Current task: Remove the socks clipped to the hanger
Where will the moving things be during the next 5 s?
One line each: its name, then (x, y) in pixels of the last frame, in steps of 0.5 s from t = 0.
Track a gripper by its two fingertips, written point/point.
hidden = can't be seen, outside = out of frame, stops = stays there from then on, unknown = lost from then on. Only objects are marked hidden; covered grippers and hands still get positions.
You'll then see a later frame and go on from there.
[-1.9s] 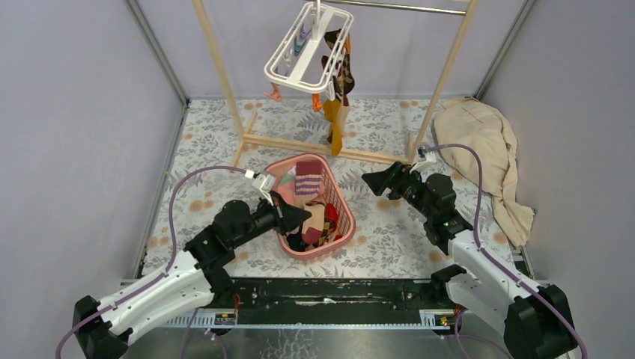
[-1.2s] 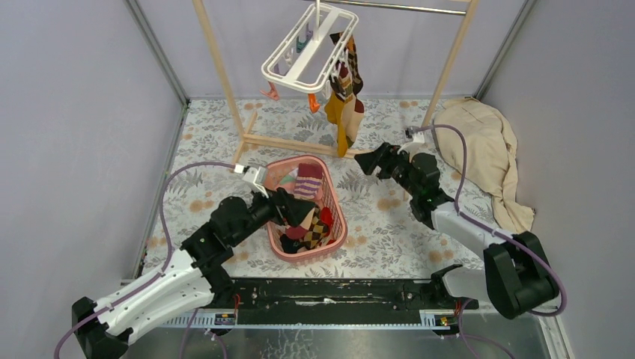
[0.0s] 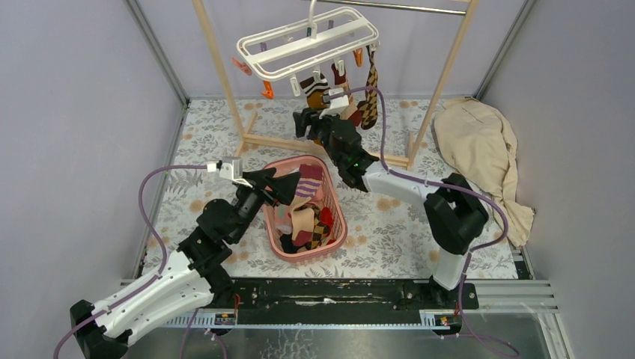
mustard yellow sock: (316, 109) (317, 114) (323, 117) (332, 112) (337, 112) (341, 110) (332, 129) (330, 137) (330, 133) (329, 128) (327, 124)
brown argyle sock: (371, 88) (364, 85) (358, 77) (352, 74) (357, 76) (359, 82) (361, 87) (359, 83) (355, 80) (359, 81) (362, 81)
robot's left gripper: (277, 169)/(300, 173) (271, 170)/(295, 173) (277, 171)/(302, 174) (277, 170)/(303, 173) (277, 168)/(303, 172) (296, 168)/(320, 179) (305, 170)/(325, 185) (306, 162)/(329, 178) (318, 155)/(323, 159) (323, 143)/(323, 143) (324, 147)/(324, 147)
robot's right gripper: (294, 113)/(315, 109) (317, 117)/(317, 117) (313, 117)/(333, 112) (312, 123)/(334, 120) (340, 119)/(340, 119) (340, 118)/(341, 118) (328, 143)/(328, 143) (326, 154)/(326, 154) (324, 153)/(324, 153) (319, 145)/(321, 144) (324, 147)/(335, 144)

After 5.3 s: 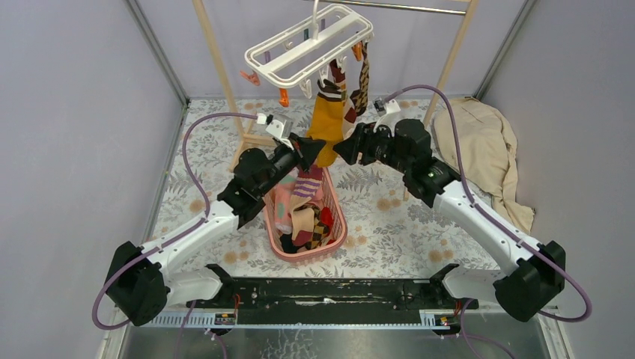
robot's left gripper: (324, 140)/(325, 140) (325, 138)/(325, 138) (330, 146)/(330, 146) stops
robot's right gripper: (334, 146)/(348, 143) (356, 130)/(373, 127) (357, 108)/(376, 105) (346, 93)/(360, 90) (327, 81)/(340, 77) (320, 83)/(335, 79) (330, 87)/(348, 83) (340, 98)/(359, 92) (340, 99)/(359, 94) (329, 90)/(347, 85) (322, 69)/(340, 65)

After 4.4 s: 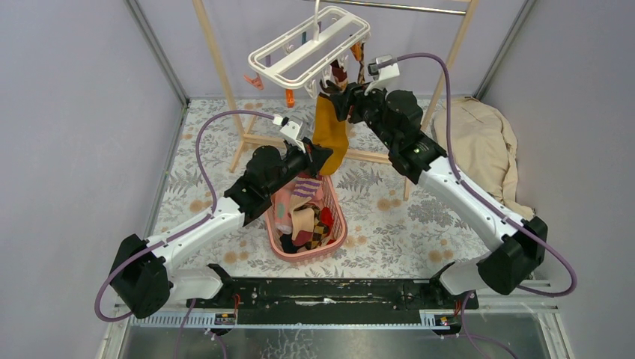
mustard yellow sock: (330, 130) (331, 130) (331, 130) (331, 129) (332, 135) (331, 163) (315, 161) (307, 165) (305, 174) (304, 182) (303, 180)
robot's left gripper: (332, 149)/(333, 149) (332, 149)/(333, 149) (332, 149)/(332, 149) (332, 150)/(332, 150) (332, 150)/(332, 150) (331, 150)/(332, 150) (318, 145)/(318, 146) (304, 148)/(304, 148) (293, 181)/(315, 184) (285, 173)/(308, 177) (299, 184)/(324, 187)
robot's right gripper: (331, 94)/(350, 89) (323, 72)/(342, 68) (319, 70)/(335, 66) (316, 65)/(333, 61) (319, 65)/(328, 63) (315, 67)/(332, 63) (336, 99)/(358, 94) (349, 114)/(372, 111) (349, 125)/(371, 123) (339, 135)/(359, 132) (345, 136)/(366, 133)

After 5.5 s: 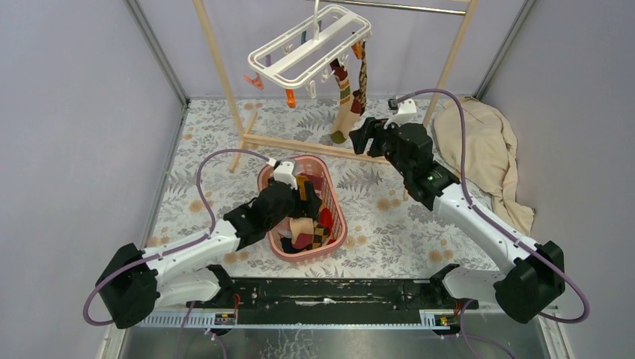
beige striped sock: (344, 104) (339, 110) (341, 106) (336, 104) (342, 103) (348, 102) (346, 110) (350, 112) (348, 111) (346, 110) (323, 109)
robot's left gripper: (298, 198)/(323, 201) (301, 169)/(327, 176) (300, 168)/(326, 176) (299, 169)/(325, 176) (297, 171)/(324, 178) (303, 162)/(329, 169) (315, 152)/(342, 159) (323, 138)/(351, 146) (334, 135)/(349, 139) (338, 131)/(341, 132) (311, 121)/(313, 121)
robot's right gripper: (351, 132)/(372, 130) (354, 116)/(374, 115) (338, 121)/(359, 116) (325, 108)/(343, 103) (325, 110)/(326, 109) (335, 103)/(335, 103) (335, 112)/(335, 112) (337, 117)/(337, 117) (335, 122)/(335, 122) (334, 123)/(334, 124) (332, 129)/(333, 130)

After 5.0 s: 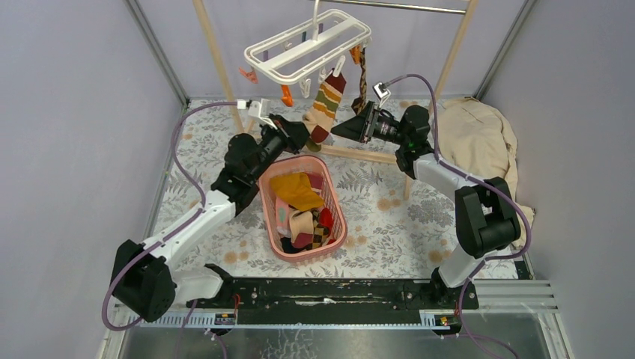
beige striped sock: (323, 109) (319, 108) (317, 112) (317, 112) (317, 111) (317, 112) (317, 114) (315, 122) (308, 146) (305, 167) (308, 176)
brown argyle sock: (361, 81) (364, 79) (359, 85) (361, 86) (364, 86) (363, 85) (363, 84) (365, 83) (373, 83) (374, 79) (367, 75)
robot's left gripper: (312, 121)/(314, 121) (303, 118)/(305, 119) (301, 119)/(303, 119) (303, 121)/(304, 121) (304, 123)/(306, 123) (305, 124)/(307, 124) (305, 124)/(307, 124) (305, 126)/(307, 126) (305, 128)/(306, 129) (300, 164)/(301, 164) (293, 186)/(306, 184)
robot's right gripper: (332, 129)/(333, 130) (338, 113)/(343, 109) (340, 82)/(346, 79) (343, 62)/(346, 59) (344, 57)/(347, 54) (342, 53)/(345, 51) (336, 54)/(338, 52) (336, 54)/(336, 54) (334, 64)/(337, 62) (340, 101)/(348, 100) (343, 111)/(354, 109)

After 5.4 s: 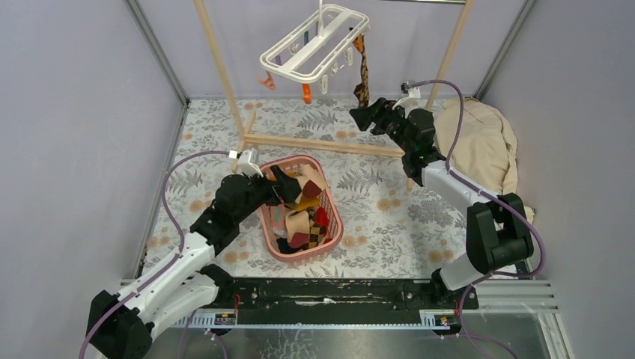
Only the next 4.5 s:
beige striped sock: (310, 182) (323, 188) (337, 194) (348, 198) (353, 200) (352, 199) (351, 194) (342, 177) (324, 180) (306, 210)
robot's left gripper: (286, 183)/(306, 182) (289, 180)/(314, 183) (281, 178)/(308, 180) (289, 180)/(315, 183) (285, 178)/(310, 181) (284, 179)/(309, 182) (281, 177)/(306, 181) (272, 173)/(297, 176) (266, 172)/(291, 174) (264, 172)/(289, 173)
robot's right gripper: (351, 110)/(365, 110) (355, 102)/(372, 104) (348, 112)/(363, 112) (351, 148)/(368, 149) (343, 208)/(361, 202) (346, 212)/(365, 206) (356, 199)/(356, 199) (345, 169)/(345, 169) (326, 181)/(326, 181) (312, 201)/(312, 200)

